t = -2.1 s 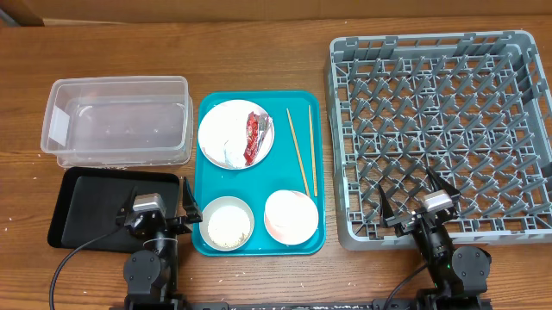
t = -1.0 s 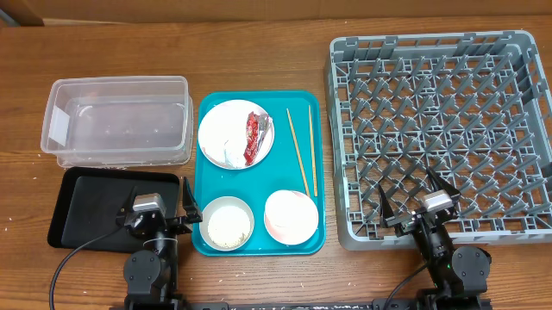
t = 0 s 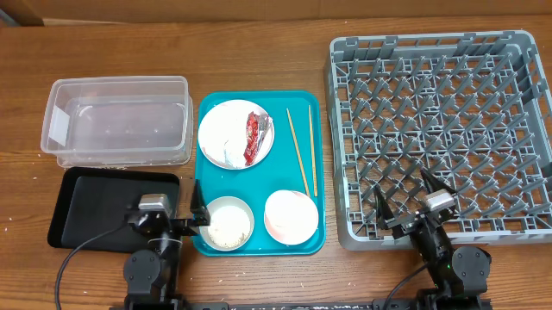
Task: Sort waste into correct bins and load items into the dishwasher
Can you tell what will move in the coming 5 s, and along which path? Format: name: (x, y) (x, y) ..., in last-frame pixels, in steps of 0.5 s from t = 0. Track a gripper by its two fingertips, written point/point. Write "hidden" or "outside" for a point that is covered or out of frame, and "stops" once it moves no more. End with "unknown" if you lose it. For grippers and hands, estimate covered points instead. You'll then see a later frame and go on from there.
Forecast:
white cup: (287, 213) (287, 213) (287, 213) (288, 211) (276, 191) (266, 168) (288, 175) (298, 169) (351, 174) (396, 187) (393, 187)
robot's left gripper: (151, 183)/(197, 181) (164, 174)/(213, 186) (215, 168)/(255, 175) (261, 196)/(293, 205) (268, 197)/(268, 197) (241, 163)/(241, 163) (273, 165)/(273, 165) (272, 161)/(275, 167) (259, 150)/(268, 161) (247, 156)/(267, 162) (248, 200)/(282, 206)
robot's right gripper: (376, 186)/(420, 169) (386, 193)/(432, 173) (374, 184)/(412, 170) (374, 173)/(413, 172) (375, 173)/(413, 172) (365, 175)/(398, 169) (300, 195)/(308, 161) (295, 189)/(299, 167) (361, 173)/(381, 168) (391, 181)/(427, 191) (379, 142)/(422, 153)

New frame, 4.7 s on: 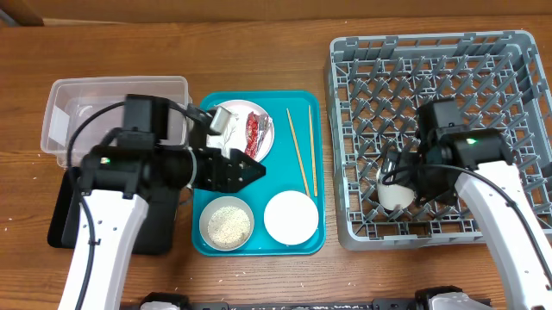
pink bowl: (291, 217) (291, 217) hidden hidden (280, 214) (294, 199) (316, 165) (317, 145) hidden hidden hidden
grey bowl: (227, 223) (227, 223) (227, 223) (227, 223) (220, 225) (216, 226) stops
robot's left gripper: (241, 169)/(265, 172) (264, 206)/(290, 212) (287, 224)/(314, 236) (289, 233)/(304, 246) (293, 242)/(294, 242) (314, 216)/(314, 216) (334, 170)/(334, 170) (334, 141)/(334, 141) (311, 205)/(311, 205) (286, 203)/(309, 210) (250, 210)/(280, 215)
robot's right gripper: (383, 176)/(428, 189) (376, 156)/(416, 165) (375, 159)/(416, 166) (375, 159)/(416, 166) (374, 159)/(416, 166) (375, 159)/(415, 165) (391, 142)/(434, 157) (400, 144)/(446, 160) stops

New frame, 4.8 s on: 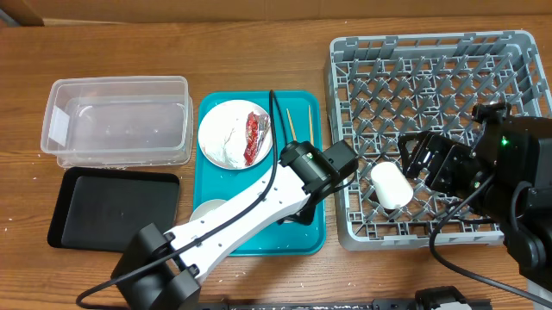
grey bowl: (216, 226) (216, 226) (216, 226) (216, 226) (186, 215) (155, 201) (143, 191) (142, 191) (147, 195) (158, 204) (239, 211)
white rice: (218, 228) hidden hidden hidden hidden (149, 220) (136, 225) (136, 226) (135, 226) (135, 226) (135, 218)
robot's left gripper: (265, 205)/(292, 212) (246, 217)/(275, 221) (238, 230)/(259, 233) (243, 236)/(243, 236) (212, 205)/(212, 205) (159, 182)/(159, 182) (139, 179)/(139, 179) (140, 180)/(140, 180) (148, 186)/(148, 186) (167, 195)/(168, 195) (243, 211)/(247, 211)
robot's right gripper: (400, 142)/(446, 157) (399, 147)/(444, 161) (393, 144)/(438, 160) (391, 145)/(436, 161) (391, 146)/(436, 161) (391, 146)/(436, 161) (391, 147)/(436, 163) (391, 150)/(435, 165) stops

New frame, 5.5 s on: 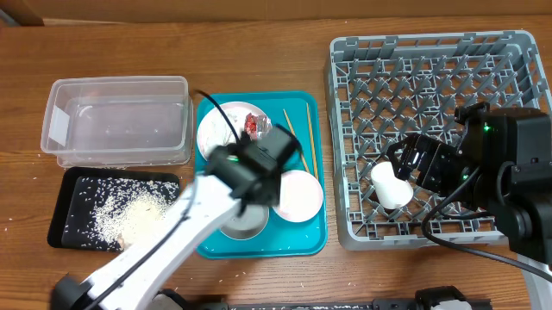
crumpled white napkin: (224, 139) (221, 130) (218, 122) (142, 129) (126, 117) hidden hidden hidden (125, 118) stops
red foil wrapper: (254, 139) (254, 139) (254, 139) (254, 139) (246, 137) (209, 131) (171, 124) (162, 121) (160, 118) stops
robot's left gripper: (233, 191)/(265, 193) (218, 162)/(240, 161) (196, 124)/(197, 124) (139, 128)/(166, 117) (254, 136)/(274, 138) (254, 149)/(254, 149) (192, 112)/(192, 112) (140, 127)/(163, 120) (148, 156)/(181, 150) (148, 173)/(203, 169) (123, 153)/(184, 158)

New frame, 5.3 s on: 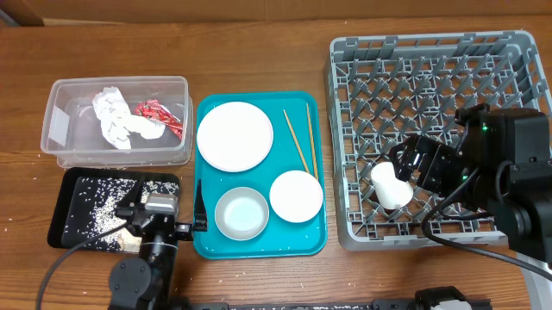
pink bowl: (296, 196) (296, 196) (296, 196) (296, 196) (296, 196) (295, 199) (295, 183) (304, 120) hidden (474, 105) (436, 119)
robot's left gripper: (145, 174)/(199, 180) (157, 180)/(205, 185) stops
robot's right gripper: (391, 153)/(436, 169) (391, 153)/(436, 169) (390, 142)/(434, 157) (288, 198)/(327, 194) (290, 184)/(313, 169) (299, 182)/(310, 170) (316, 180)/(317, 180) (391, 102)/(391, 102) (509, 110)/(510, 110) (476, 116)/(476, 116) (412, 124)/(442, 132)

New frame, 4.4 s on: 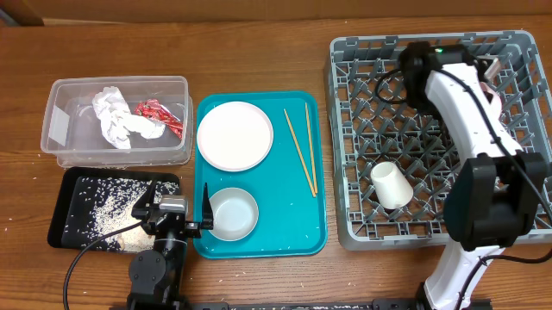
pink bowl: (483, 102) (440, 116) (422, 132) stops
grey bowl: (232, 214) (232, 214) (232, 214) (243, 213) (268, 192) hidden (528, 121) (498, 112) (488, 119) (477, 125) (469, 131)
robot's right gripper: (490, 117)/(490, 117) (437, 127)/(455, 130) (262, 160)/(296, 159) (259, 219)/(272, 218) (295, 196)/(295, 196) (498, 115)/(498, 115) (536, 140)/(536, 140) (509, 130)/(509, 130) (546, 126)/(546, 126) (507, 130)/(511, 130) (380, 116)/(398, 119)

